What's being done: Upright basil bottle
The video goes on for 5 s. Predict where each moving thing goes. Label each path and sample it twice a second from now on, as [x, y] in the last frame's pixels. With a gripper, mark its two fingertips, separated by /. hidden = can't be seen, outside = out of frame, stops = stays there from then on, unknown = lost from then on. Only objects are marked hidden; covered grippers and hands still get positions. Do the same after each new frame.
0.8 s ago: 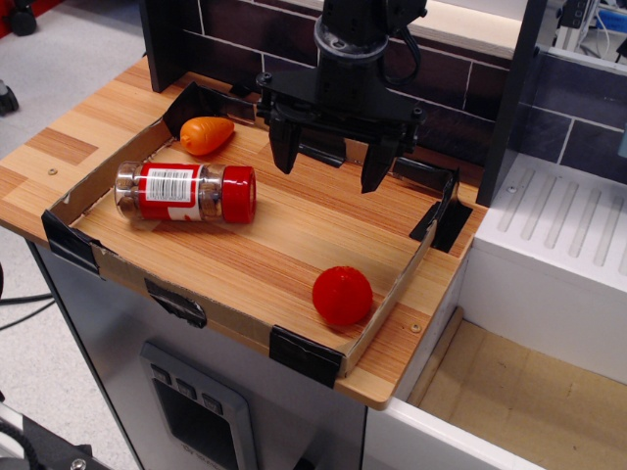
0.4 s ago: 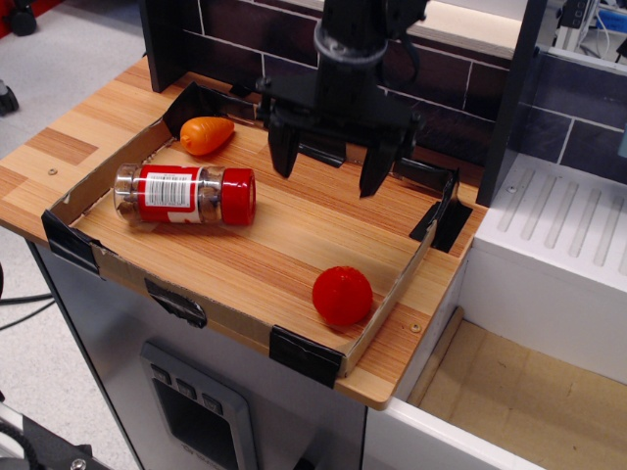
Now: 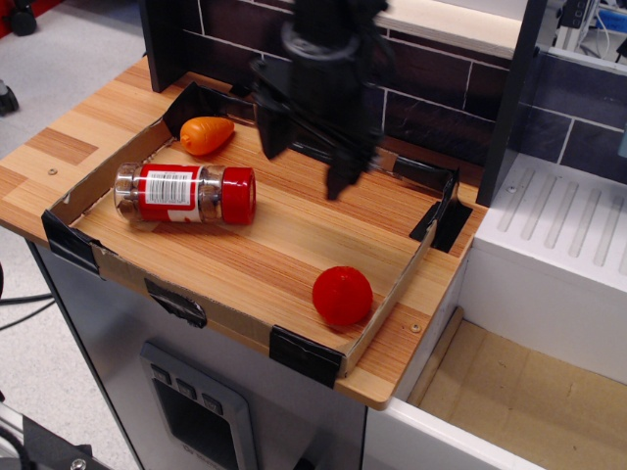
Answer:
basil bottle with red cap: [185, 194] [185, 194] [184, 195] [185, 193] [187, 191] [190, 190] [192, 188] [210, 180] [238, 169] [247, 168] [246, 171]
black robot gripper: [269, 159]/[332, 200] [262, 153]/[299, 198] [255, 147]/[266, 196] [256, 155]/[256, 204] [258, 159]/[259, 206] [258, 159]/[260, 204] [258, 159]/[261, 202] [259, 146]/[263, 187] [262, 124]/[265, 163] [261, 102]/[266, 142] [253, 71]/[258, 113]

